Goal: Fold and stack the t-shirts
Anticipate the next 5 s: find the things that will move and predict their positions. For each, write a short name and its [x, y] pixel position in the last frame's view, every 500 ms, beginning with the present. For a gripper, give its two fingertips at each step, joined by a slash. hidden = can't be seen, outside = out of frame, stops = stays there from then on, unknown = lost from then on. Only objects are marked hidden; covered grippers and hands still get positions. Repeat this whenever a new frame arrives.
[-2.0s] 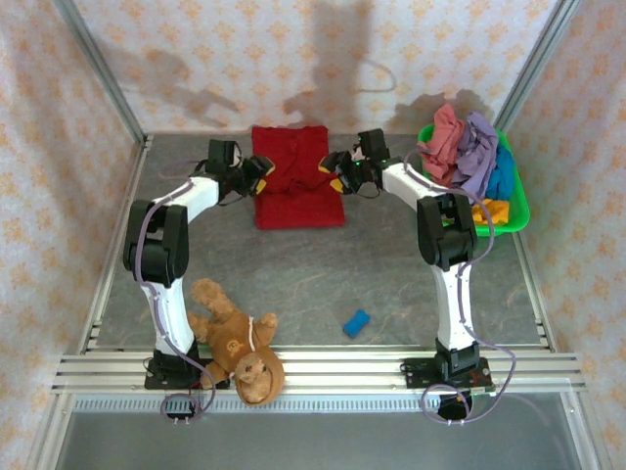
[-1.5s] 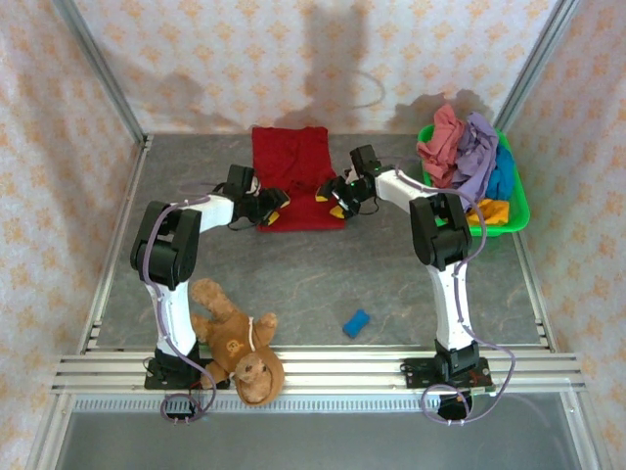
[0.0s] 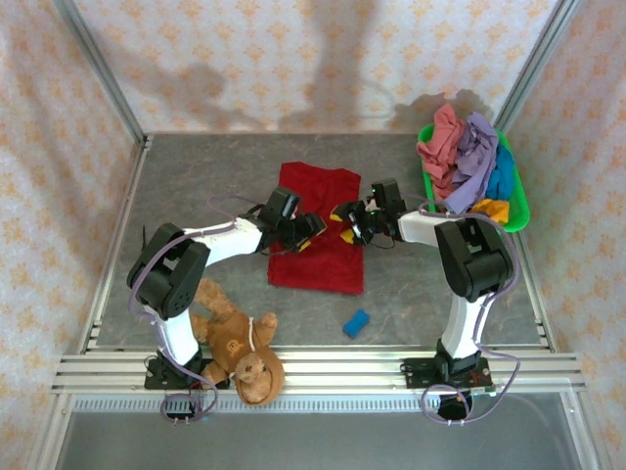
robot's left gripper: [309, 240]/[322, 229] [301, 232]/[314, 220] [309, 243]/[322, 231] [308, 232]/[322, 222] [288, 194]/[305, 186] [278, 238]/[293, 229] [284, 238]/[292, 234] [284, 225]/[284, 225] [274, 220]/[284, 209] [280, 232]/[296, 223] [266, 266]/[279, 261]
robot's right gripper: [332, 217]/[341, 233] [334, 181]/[338, 197] [338, 183]/[344, 199] [343, 186]/[348, 202] [347, 191]/[354, 207] [330, 209]/[339, 224] [336, 207]/[345, 223] [338, 214]/[348, 229] [342, 228]/[353, 242] [350, 241]/[363, 254] [361, 284]/[372, 289]

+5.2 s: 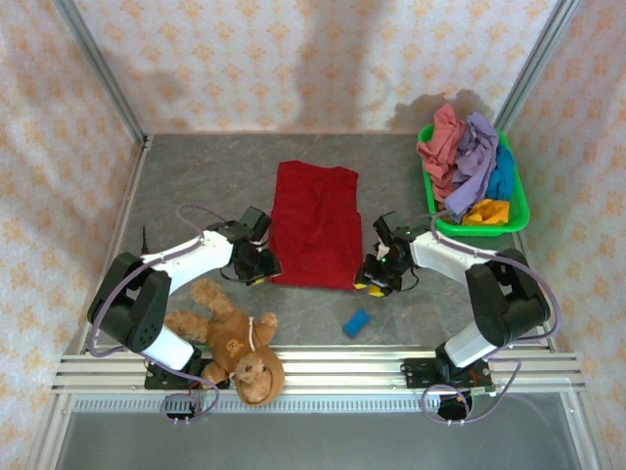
dark red t-shirt: [316, 227] [316, 227] [316, 227] [313, 237] [314, 249] [314, 254] [311, 249] [308, 240] [307, 230] [306, 219] [306, 219]
robot's left gripper: [263, 278]/[276, 273] [270, 278]/[280, 274] [277, 277]/[277, 277] [275, 278]/[275, 278] [272, 288]/[273, 288] [276, 296]/[277, 296] [265, 252]/[265, 252] [269, 217]/[269, 217] [275, 196]/[278, 193] [260, 186]/[271, 177] [275, 198]/[283, 194]
robot's right gripper: [358, 286]/[369, 291] [357, 286]/[365, 290] [358, 288]/[358, 288] [364, 290]/[364, 290] [370, 294]/[370, 294] [372, 294]/[372, 294] [361, 248]/[361, 248] [357, 217]/[357, 217] [345, 191]/[353, 198] [343, 189]/[356, 198] [325, 216]/[338, 225]

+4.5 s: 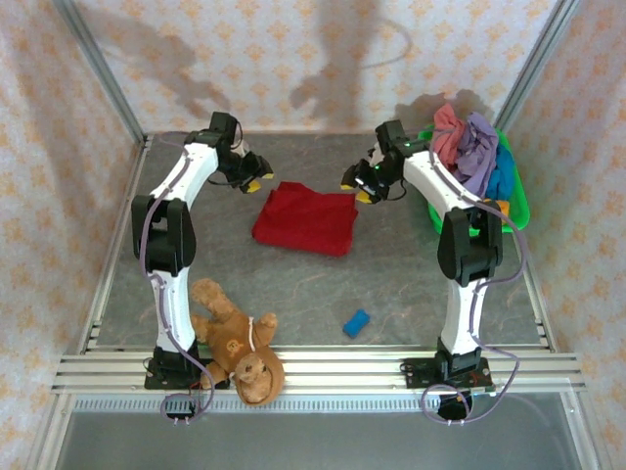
dark red t-shirt: [306, 219] [306, 219] [306, 221] [309, 217] [313, 216] [314, 216] [316, 216] [317, 216] [319, 216] [318, 216] [304, 210]
robot's left gripper: [260, 186]/[270, 177] [275, 198]/[283, 193] [281, 189]/[281, 189] [291, 172]/[291, 172] [299, 177]/[300, 176] [286, 165]/[297, 159] [280, 206]/[291, 200] [280, 209]/[291, 205] [304, 190]/[323, 189] [313, 218]/[337, 224] [296, 215]/[327, 221]
robot's right gripper: [344, 188]/[356, 197] [325, 216]/[338, 225] [322, 232]/[335, 241] [325, 246]/[338, 255] [325, 243]/[338, 252] [334, 210]/[347, 219] [325, 198]/[336, 207] [344, 196]/[355, 207] [374, 173]/[387, 183] [400, 185]/[414, 196] [399, 186]/[413, 198]

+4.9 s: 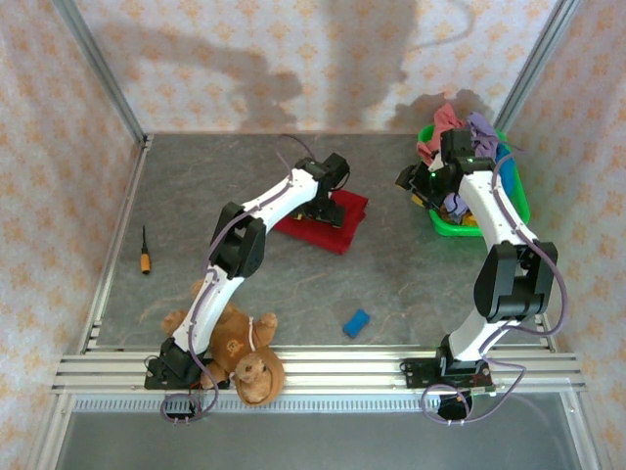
dark red t-shirt: [313, 212] [268, 200] [231, 192] [202, 183] [190, 178] stops
robot's left gripper: [300, 217]/[331, 224] [253, 204]/[284, 205] [217, 199]/[248, 197] [183, 194]/[212, 188] [177, 186]/[206, 178] [175, 186]/[205, 179] [162, 145]/[195, 135] [181, 193]/[215, 182] [189, 222]/[225, 220] [183, 220]/[218, 216] [184, 217]/[218, 214]
robot's right gripper: [399, 186]/[413, 197] [399, 188]/[413, 200] [400, 191]/[413, 202] [399, 191]/[412, 202] [397, 188]/[411, 199] [397, 188]/[410, 199] [394, 180]/[419, 200] [418, 199]/[449, 214] [433, 212]/[466, 223] [434, 203]/[467, 214] [432, 201]/[465, 210]

